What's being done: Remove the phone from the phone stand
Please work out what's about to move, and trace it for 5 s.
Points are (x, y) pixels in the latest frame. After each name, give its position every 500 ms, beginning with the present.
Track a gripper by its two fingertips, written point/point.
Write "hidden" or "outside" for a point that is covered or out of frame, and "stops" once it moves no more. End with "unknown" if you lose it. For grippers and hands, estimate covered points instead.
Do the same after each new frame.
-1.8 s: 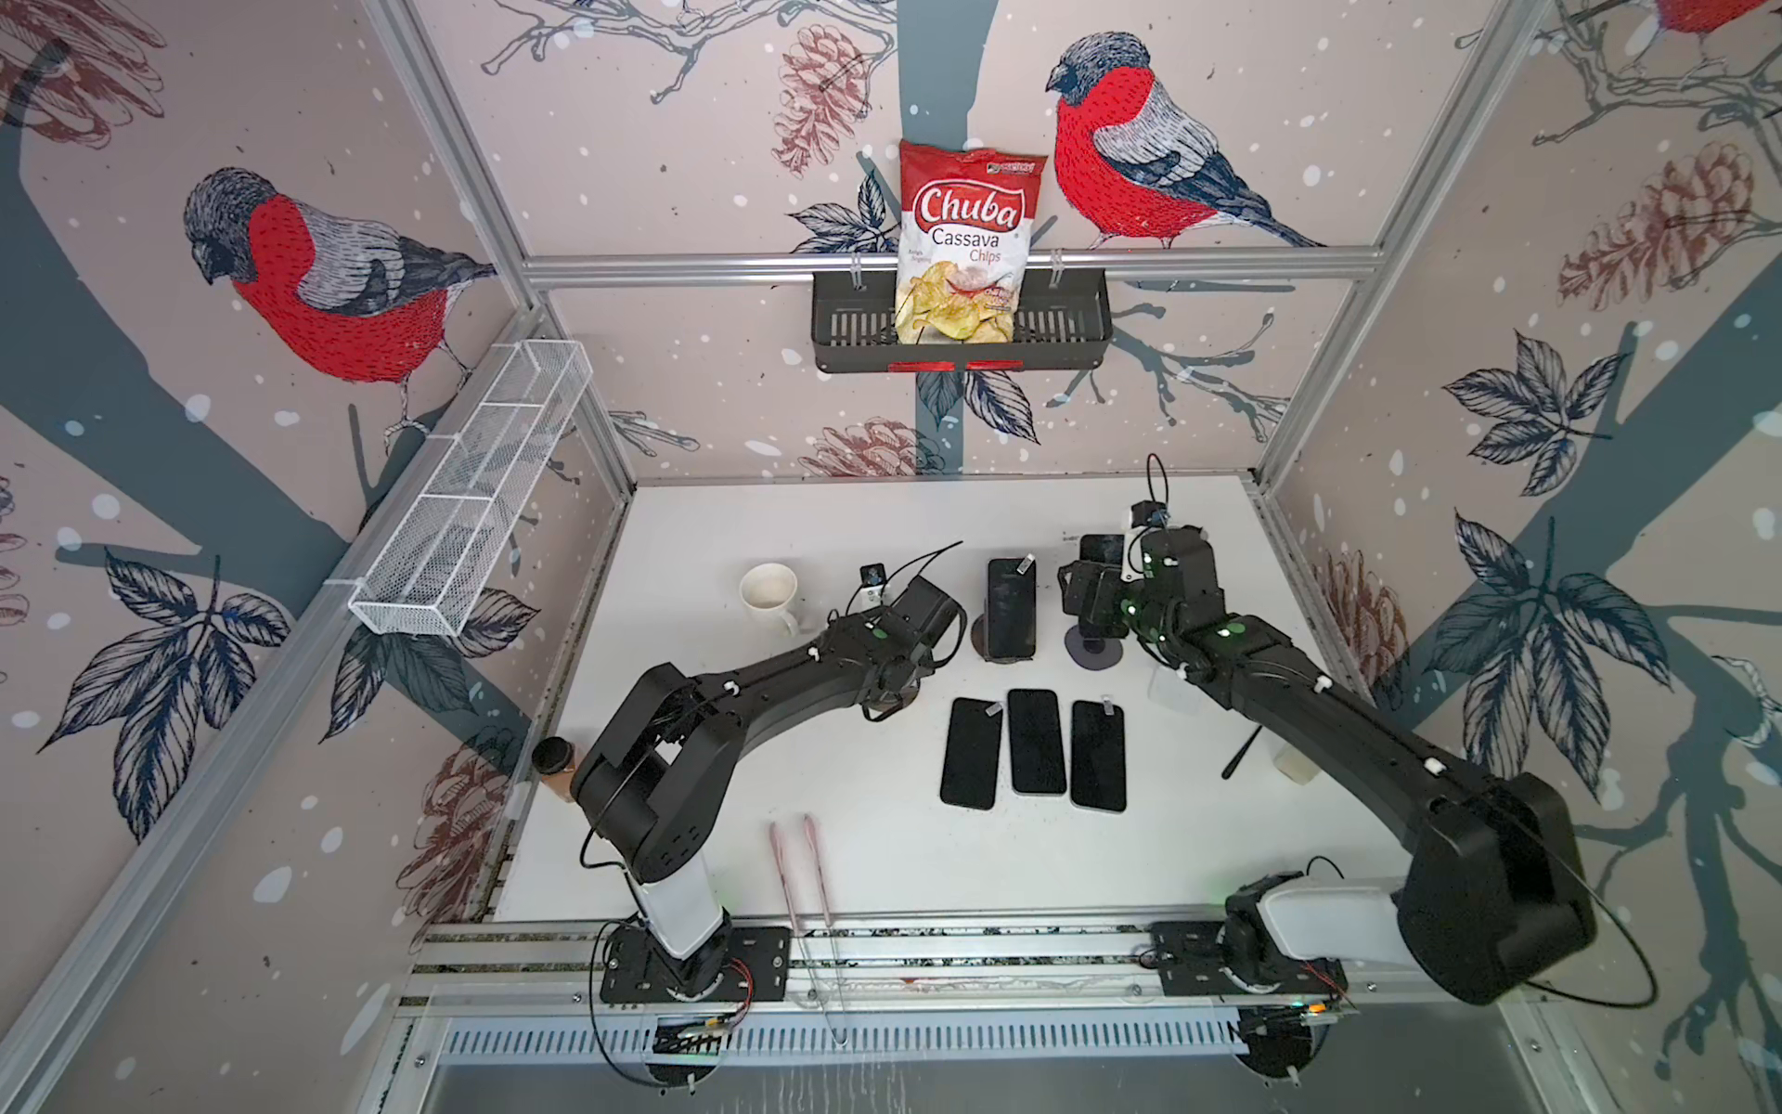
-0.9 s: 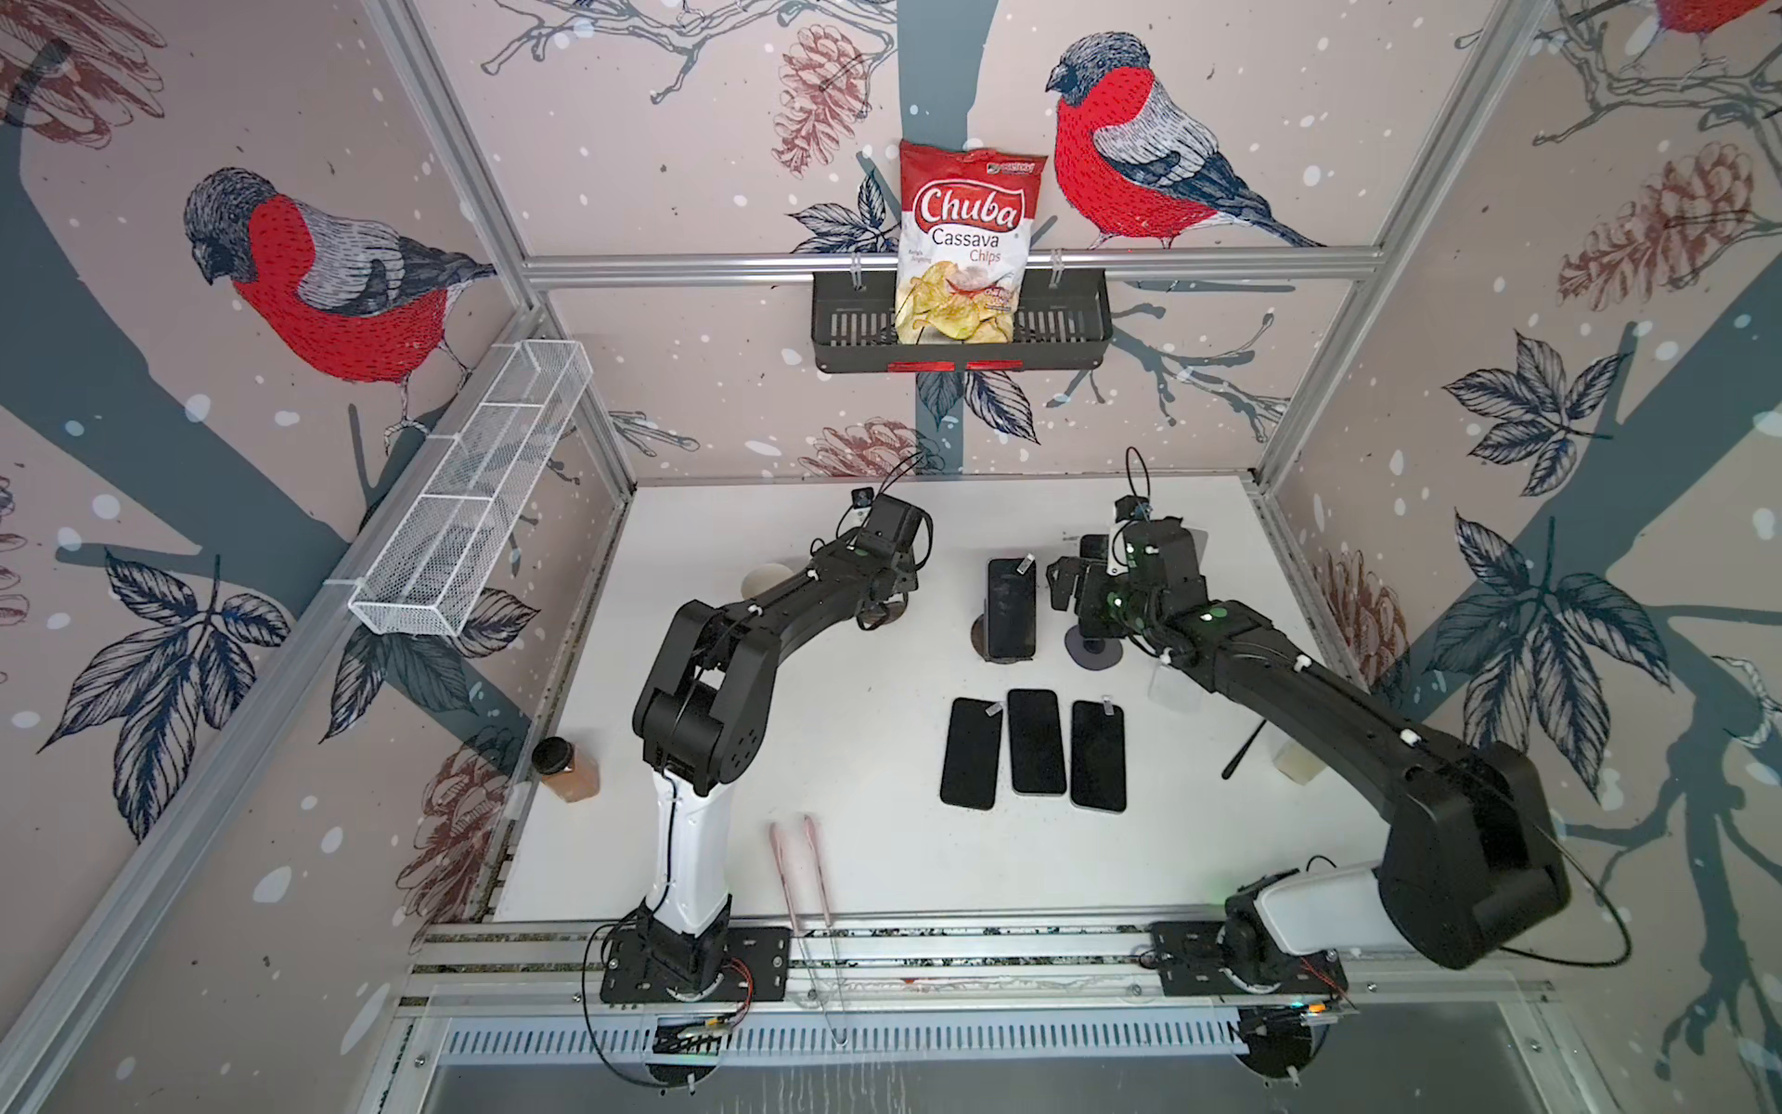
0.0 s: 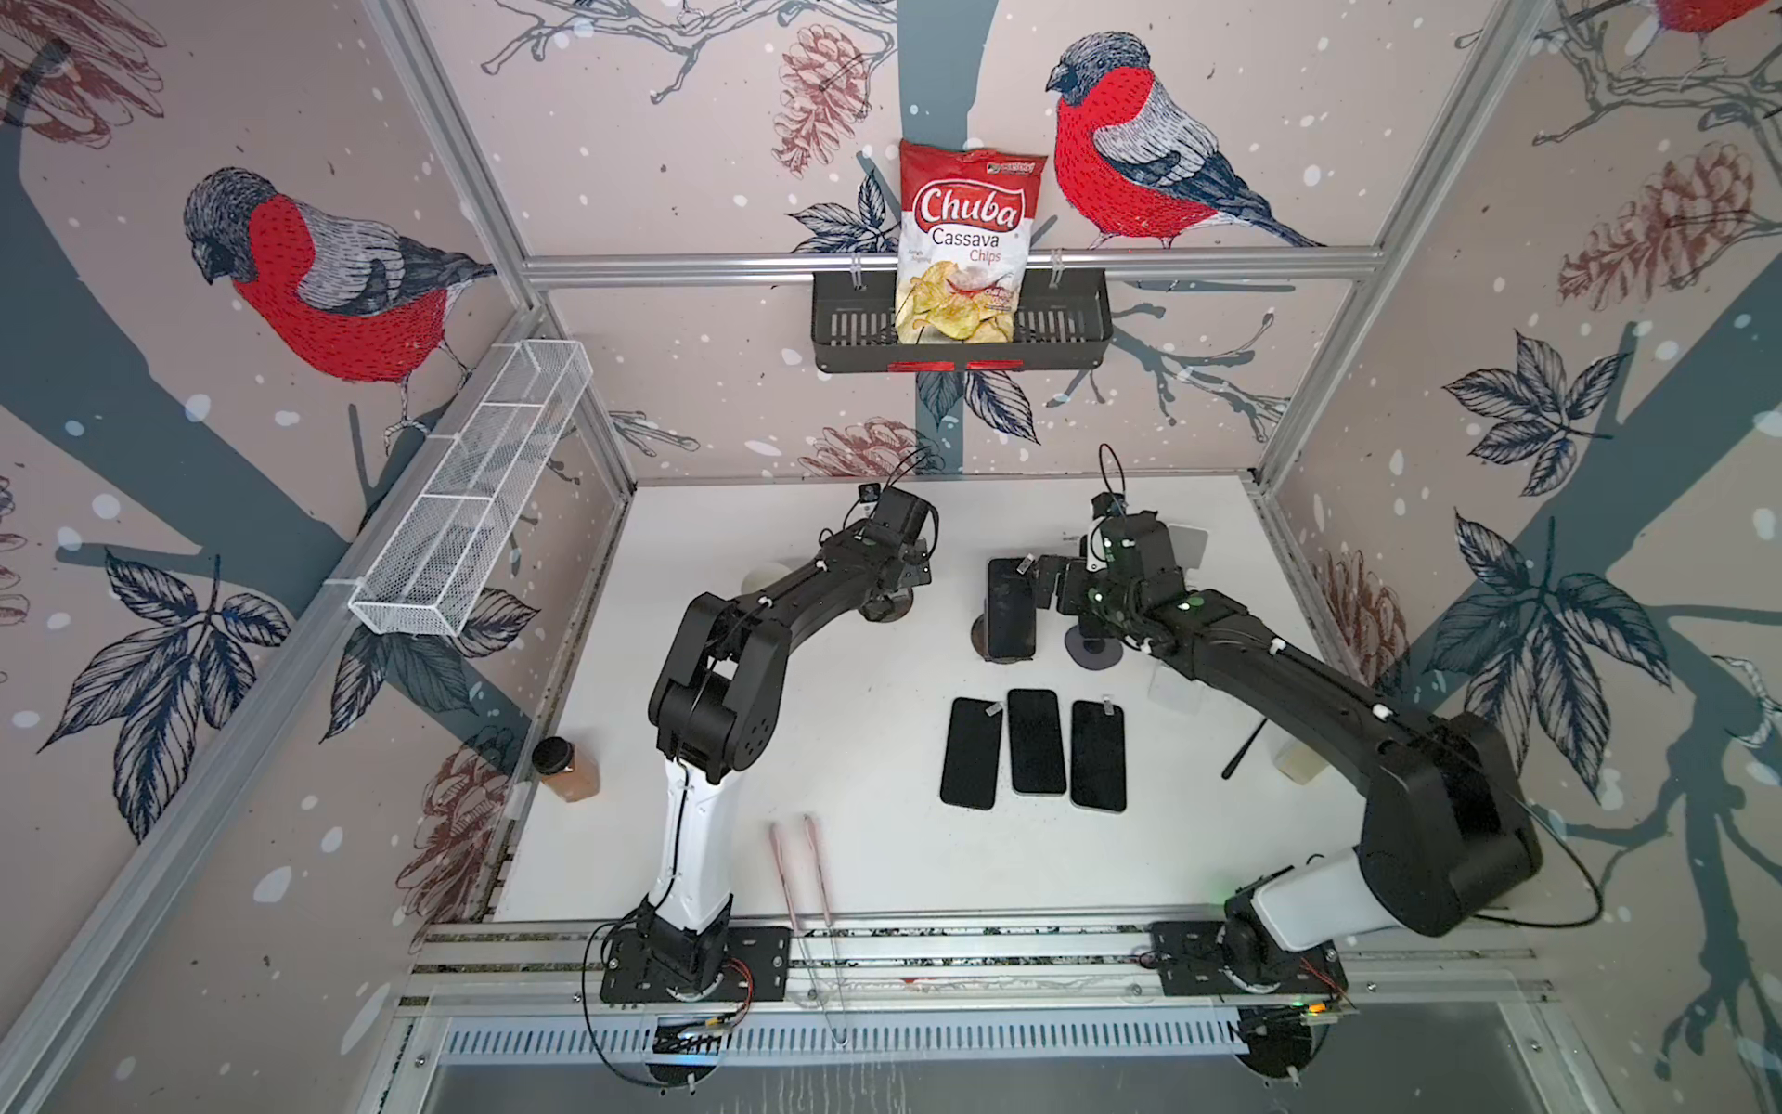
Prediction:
robot's left gripper: (851, 568)/(910, 561) (843, 555)/(906, 546) (859, 569)/(925, 563) (850, 610)/(915, 601) (879, 620)/(944, 612) (921, 605)/(986, 598) (885, 630)/(951, 619) (865, 645)/(931, 634) (867, 649)/(933, 639) (889, 648)/(955, 643) (894, 647)/(959, 647)
robot's right gripper: (1029, 571)/(1091, 574) (1013, 571)/(1075, 572) (1008, 577)/(1072, 576) (993, 591)/(1057, 587) (1017, 572)/(1085, 572) (1043, 569)/(1111, 574) (997, 575)/(1060, 572) (977, 572)/(1039, 568) stops

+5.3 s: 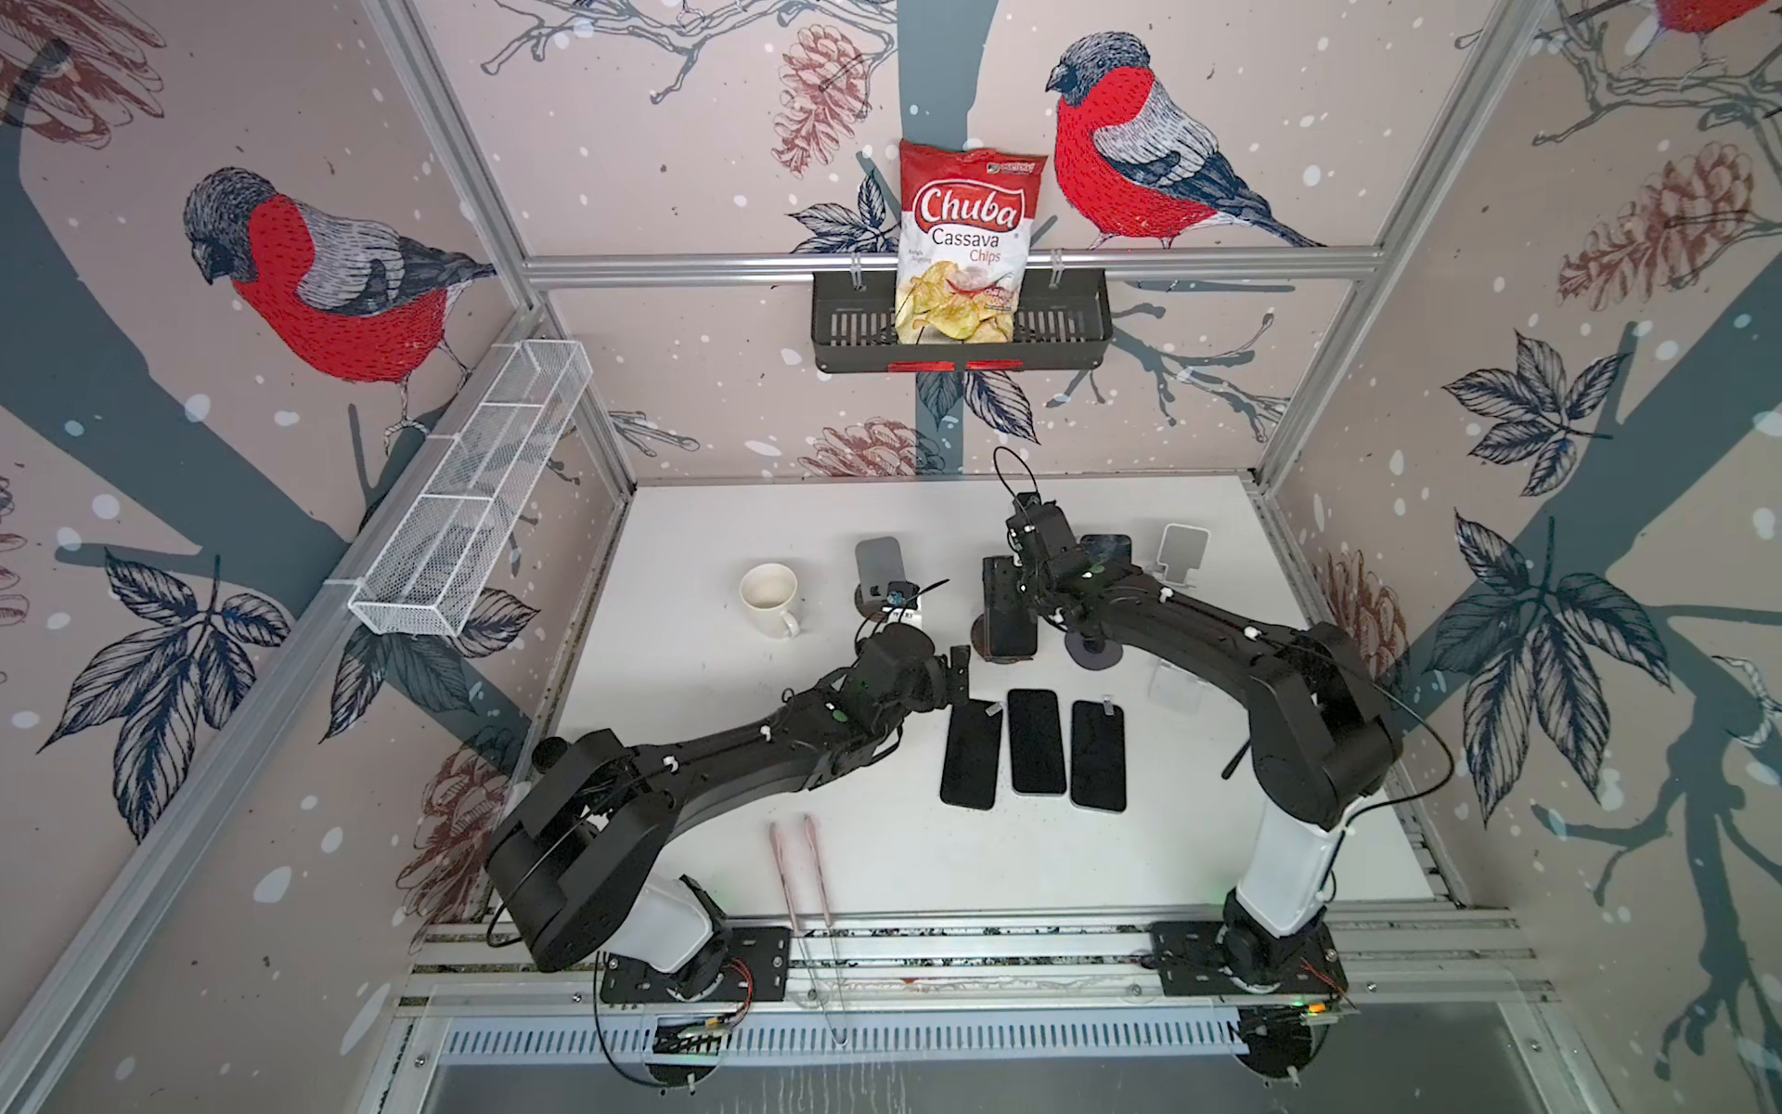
black phone with a corner sticker: (1011, 607) (1012, 602) (1013, 597) (1011, 596) (1008, 596) (1002, 598) (1000, 601) (994, 602) (983, 605) (969, 619) (946, 651)
robot's left gripper: (903, 643)/(969, 651) (933, 640)/(999, 669) (967, 631)/(1034, 664) (984, 612)/(1054, 635) (974, 611)/(1046, 625) (957, 609)/(1028, 616) (957, 612)/(1012, 616) (955, 616)/(1004, 621) (932, 628)/(991, 636) (875, 633)/(945, 635) (834, 628)/(904, 621)
robot's right gripper: (985, 575)/(1031, 572) (985, 563)/(1032, 560) (985, 559)/(1033, 557) (987, 564)/(1037, 563) (982, 563)/(1031, 562) (972, 565)/(1021, 564) (970, 571)/(1019, 569) (965, 571)/(1014, 569) (954, 572)/(1003, 569) (946, 582)/(995, 577) (913, 622)/(960, 611)

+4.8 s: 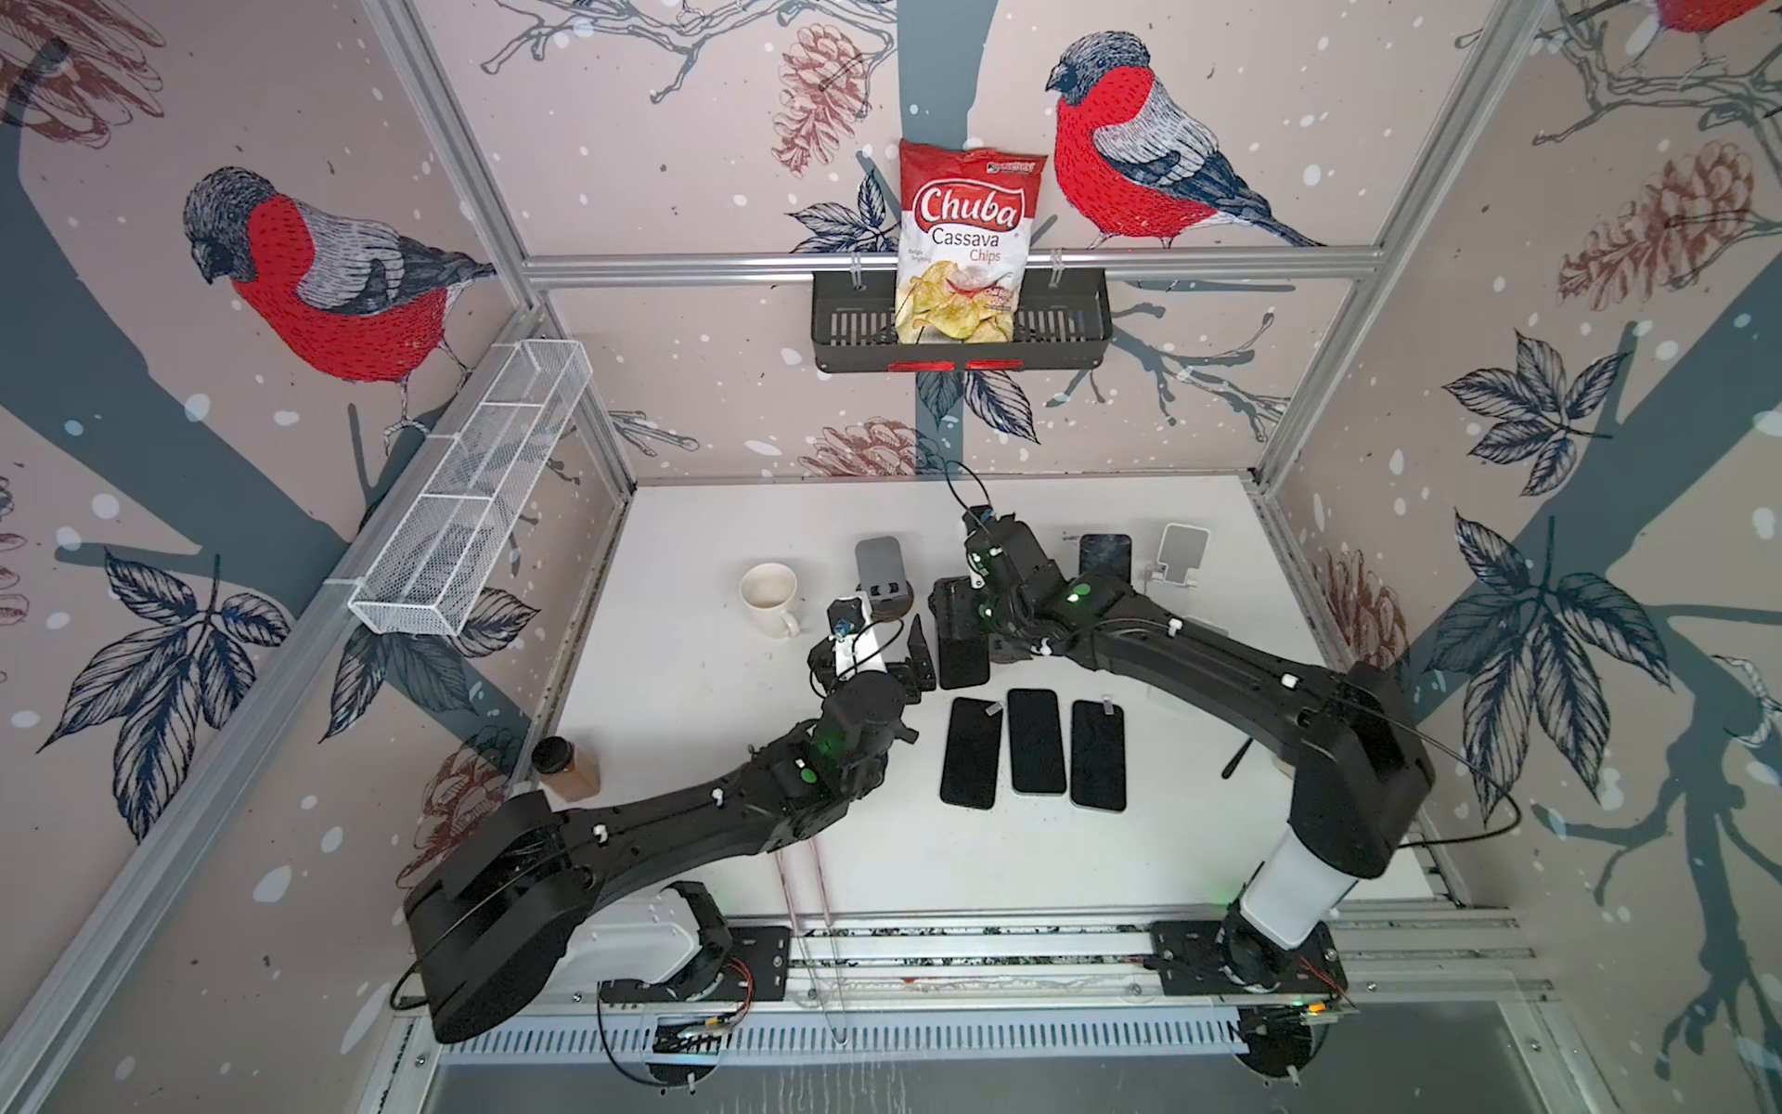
black phone with a corner sticker: (961, 632) (923, 681) (899, 716) stops
robot's left gripper: (847, 625)/(916, 619) (806, 637)/(877, 626) (800, 635)/(873, 626) (799, 640)/(872, 633) (799, 640)/(872, 633) (803, 640)/(875, 633) (800, 643)/(871, 634) (797, 644)/(869, 635) (802, 642)/(874, 634) (839, 610)/(911, 610) (866, 598)/(938, 606)
robot's right gripper: (930, 602)/(978, 594) (886, 658)/(931, 645) (862, 689)/(907, 676) (867, 692)/(912, 680) (865, 688)/(910, 678) (866, 692)/(911, 679) (871, 693)/(916, 678) (864, 692)/(911, 676) (859, 692)/(912, 674) (885, 655)/(948, 637) (937, 605)/(1002, 596)

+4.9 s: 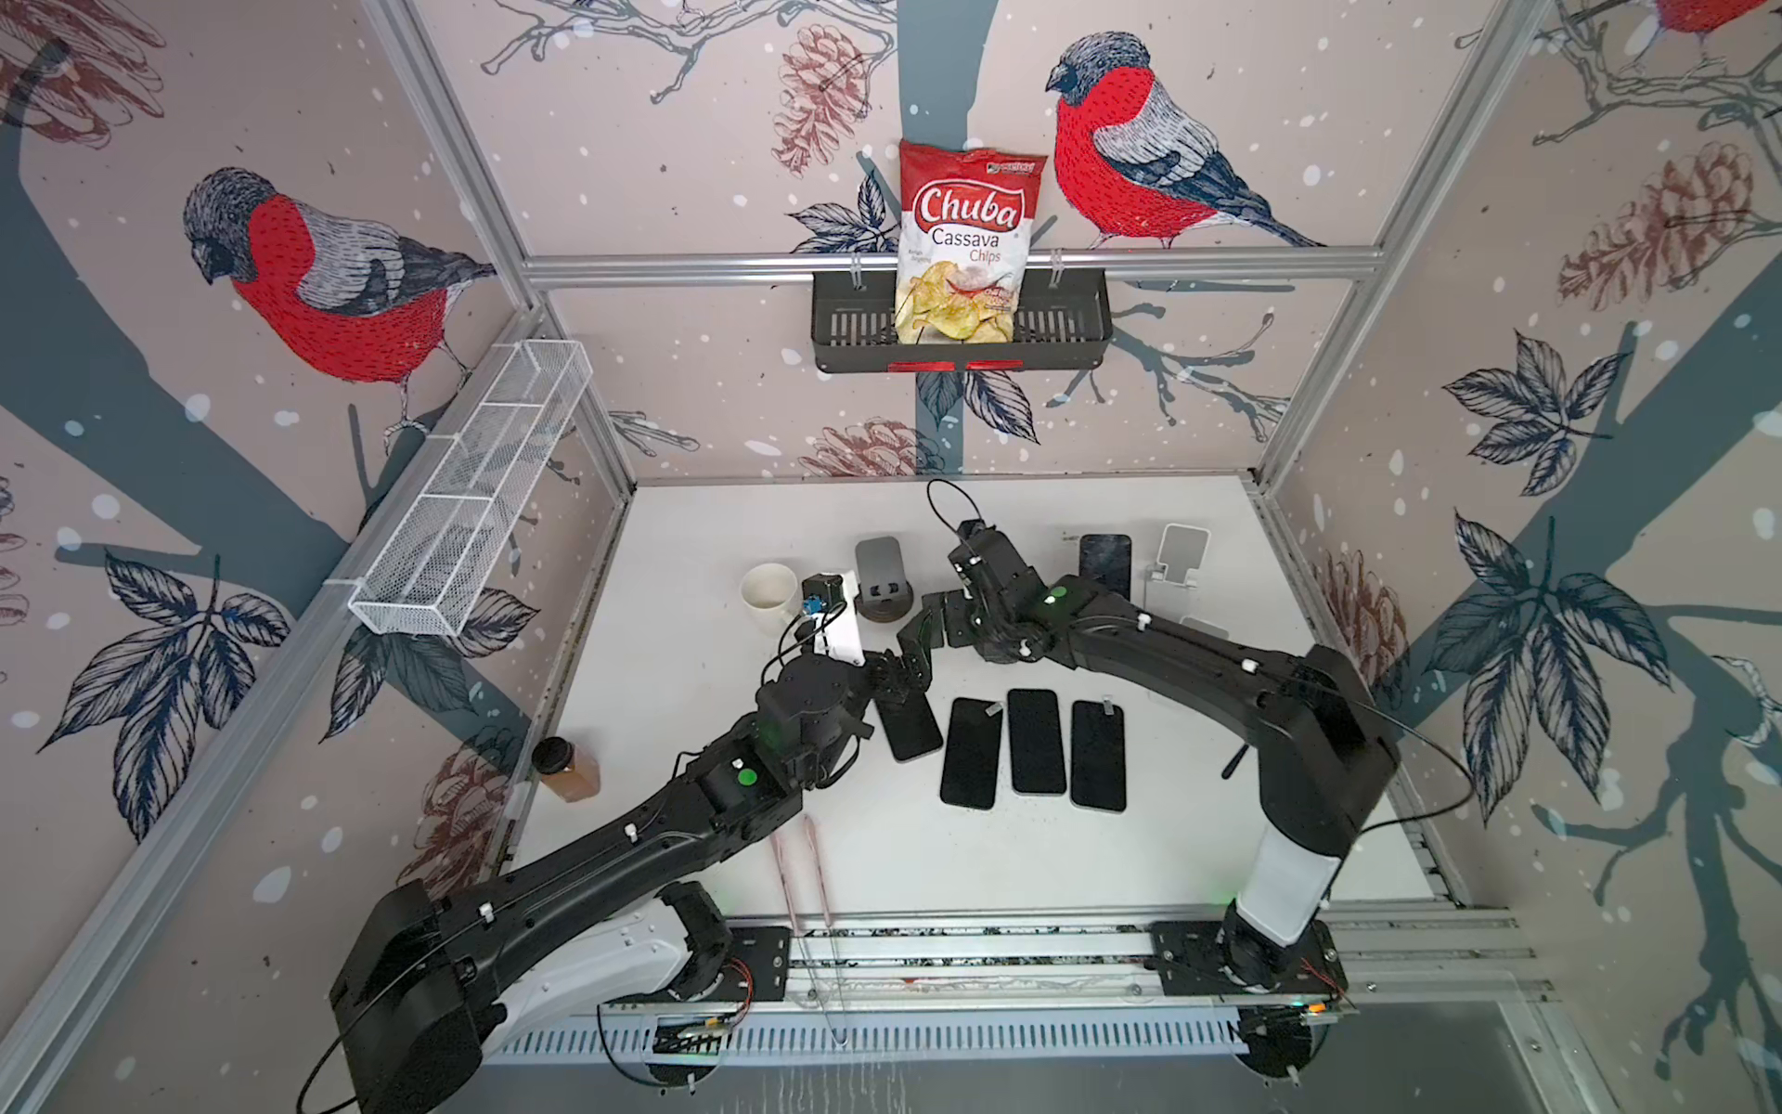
robot's left gripper: (856, 604)/(928, 609) (901, 590)/(971, 605) (926, 587)/(992, 596) (956, 596)/(1019, 609) (960, 598)/(1022, 610) (954, 599)/(1017, 611) (952, 607)/(1015, 620) stops
robot's right gripper: (923, 617)/(987, 606) (993, 582)/(1059, 582) (1048, 571)/(1114, 579) (1090, 574)/(1157, 587) (1099, 585)/(1165, 600) (1090, 586)/(1156, 599) (1090, 581)/(1157, 594) (1078, 581)/(1145, 590) (1071, 582)/(1138, 589) stops

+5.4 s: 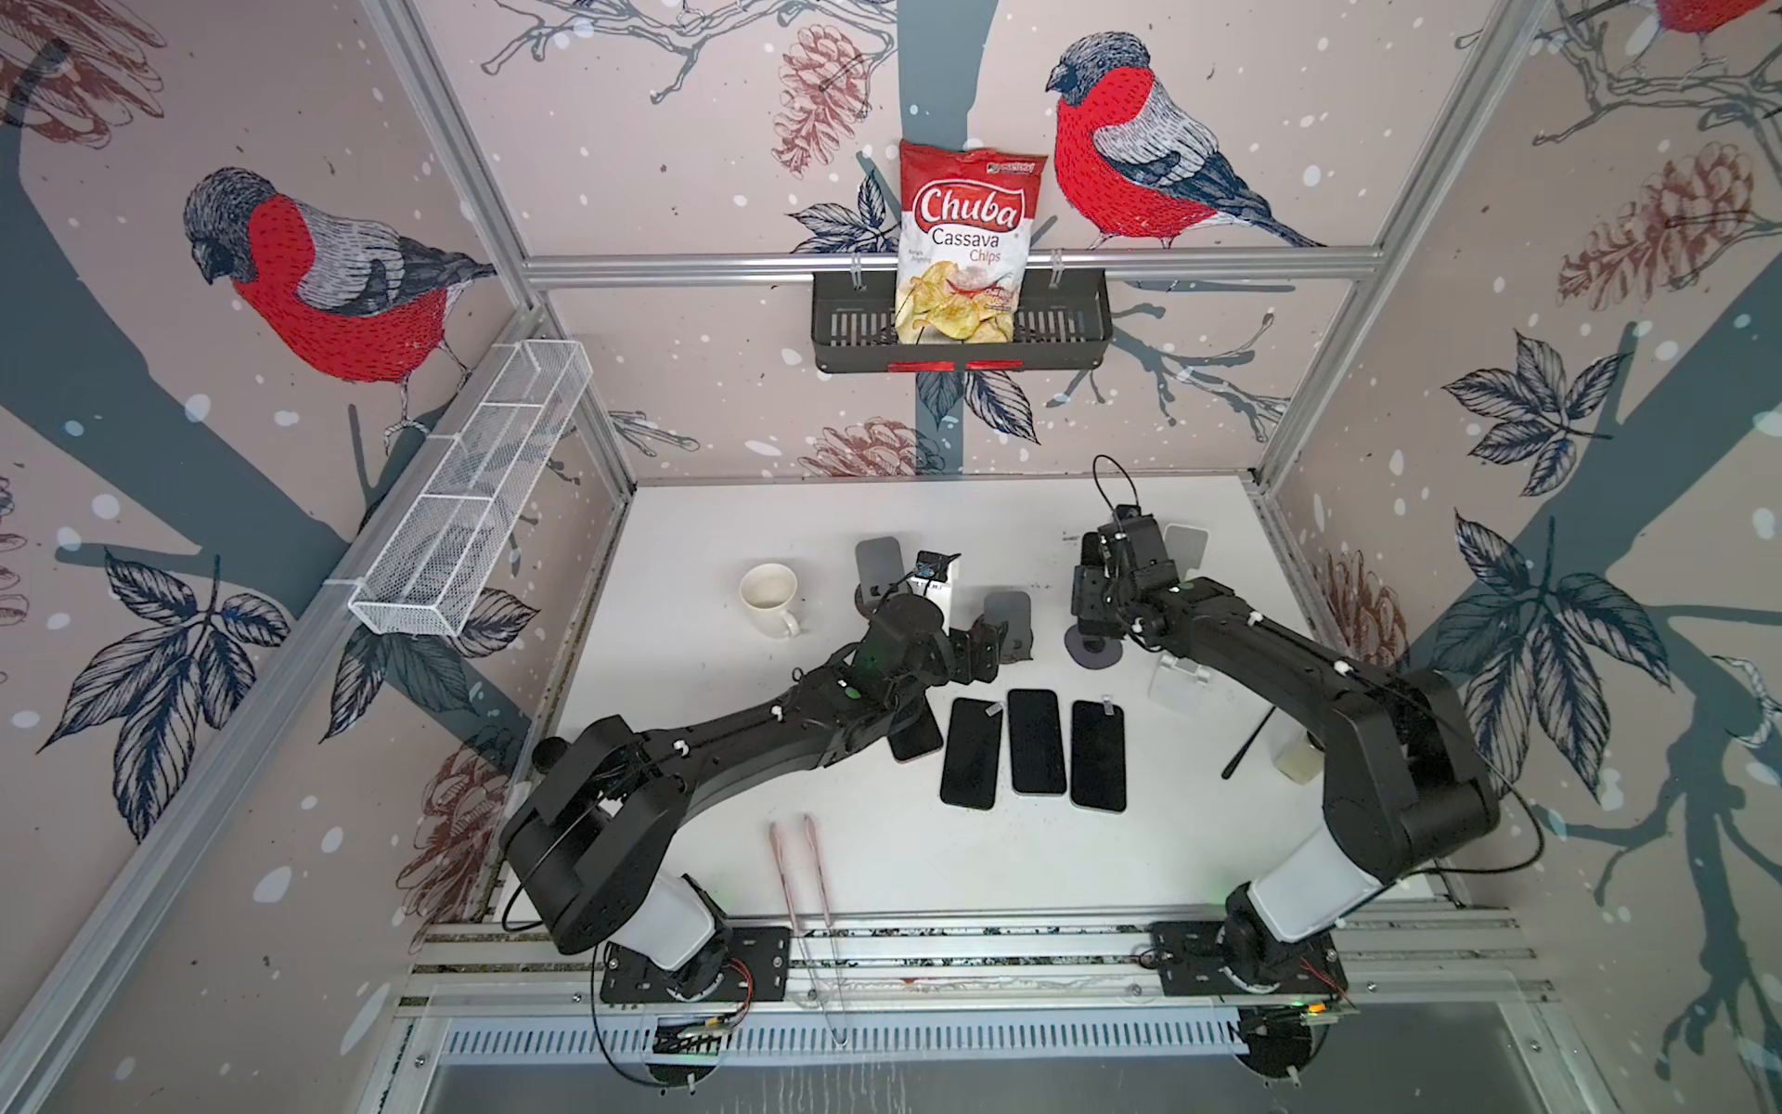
black phone: (1103, 585) (1103, 582) (1103, 574) (1097, 565) (1092, 567) (1100, 604) (1107, 648) (1105, 668) (1115, 693) (1144, 728) (1159, 753)
robot's left gripper: (943, 611)/(1006, 626) (944, 611)/(1006, 626) (942, 612)/(1005, 626) (935, 618)/(998, 633) (929, 622)/(992, 637) (926, 622)/(990, 637) (921, 622)/(984, 638) (895, 618)/(961, 631) (883, 617)/(949, 629) stops
robot's right gripper: (1078, 586)/(1127, 589) (1079, 583)/(1128, 587) (1079, 576)/(1129, 580) (1075, 566)/(1125, 569) (1067, 570)/(1117, 572) (1074, 603)/(1125, 606) (1082, 659)/(1134, 665) (1073, 670)/(1125, 675) (1089, 686)/(1143, 693) (1119, 722)/(1174, 736) (1134, 741)/(1188, 758)

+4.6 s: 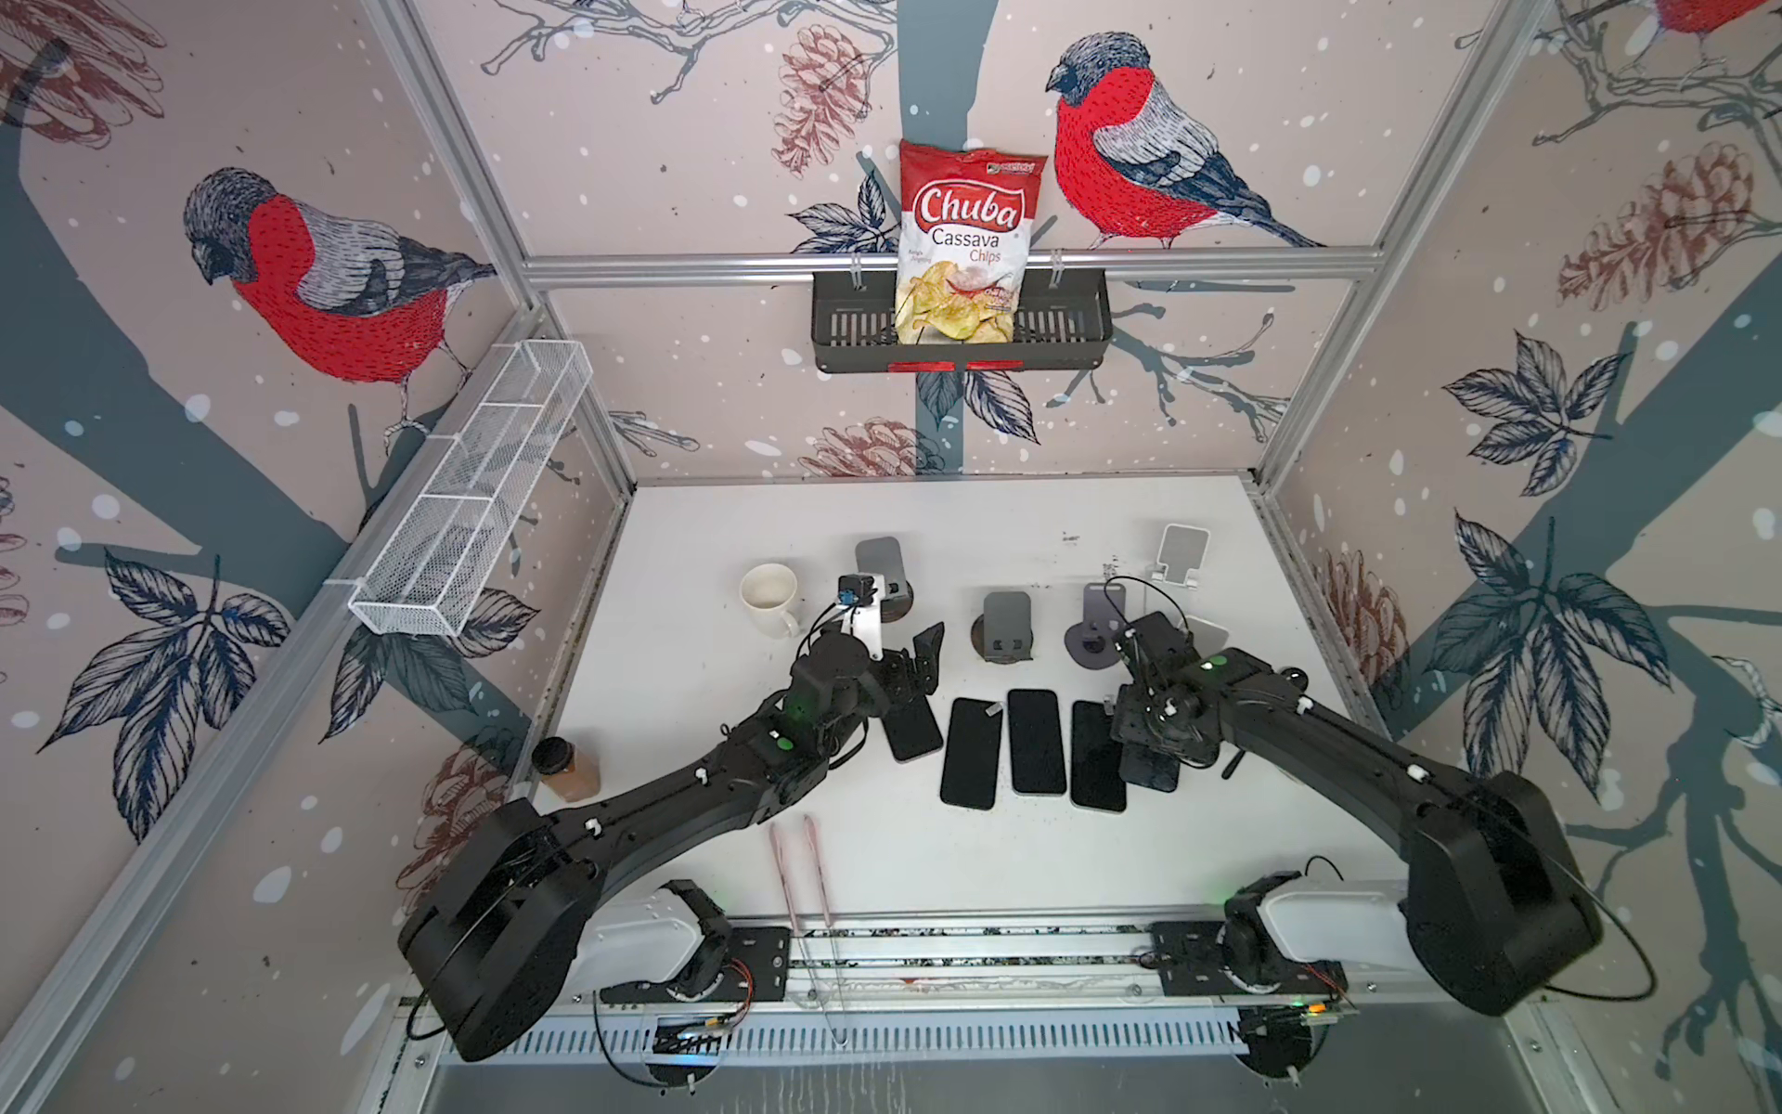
black phone: (1150, 735) (1161, 758) (1156, 774) (1151, 779) (1148, 773) stops
robot's left gripper: (876, 616)/(941, 627) (874, 614)/(939, 625) (876, 615)/(940, 626) (878, 613)/(941, 625) (879, 612)/(943, 624) (879, 612)/(943, 624) (877, 613)/(940, 625) (871, 608)/(936, 620) (843, 605)/(911, 610) (758, 604)/(832, 593) (713, 631)/(785, 614)
robot's right gripper: (1124, 726)/(1179, 741) (1135, 745)/(1190, 763) (1132, 764)/(1186, 782) (1125, 771)/(1178, 790) (1120, 765)/(1173, 784) (1116, 758)/(1169, 776) (1115, 731)/(1175, 752) (1102, 643)/(1173, 664) (1085, 598)/(1156, 607) (1097, 570)/(1167, 571) (1147, 574)/(1218, 579)

